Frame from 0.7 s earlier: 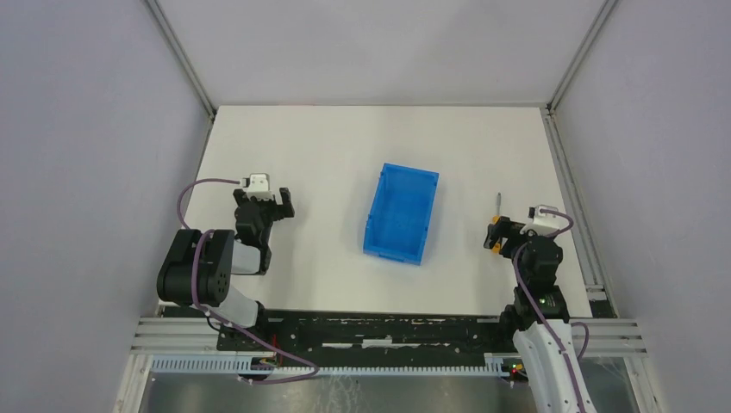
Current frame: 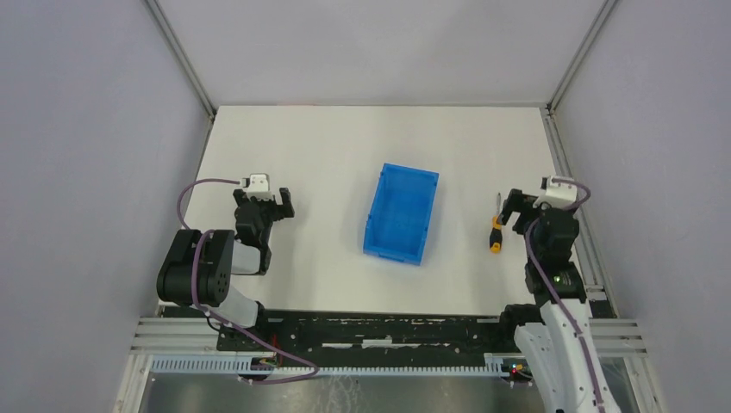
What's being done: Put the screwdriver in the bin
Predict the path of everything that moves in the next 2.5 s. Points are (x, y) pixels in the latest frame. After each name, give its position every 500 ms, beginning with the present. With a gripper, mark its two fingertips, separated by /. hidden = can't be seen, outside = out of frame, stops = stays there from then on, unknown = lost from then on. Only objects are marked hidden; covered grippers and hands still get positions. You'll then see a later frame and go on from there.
screwdriver with black and orange handle: (497, 225) (497, 225) (501, 199) (428, 176) (397, 210) (399, 225)
right gripper: (503, 220)/(522, 230) (489, 214)/(508, 216) (497, 200)/(507, 200) (425, 180)/(435, 180) (393, 212)/(403, 210) (386, 211)/(404, 210)

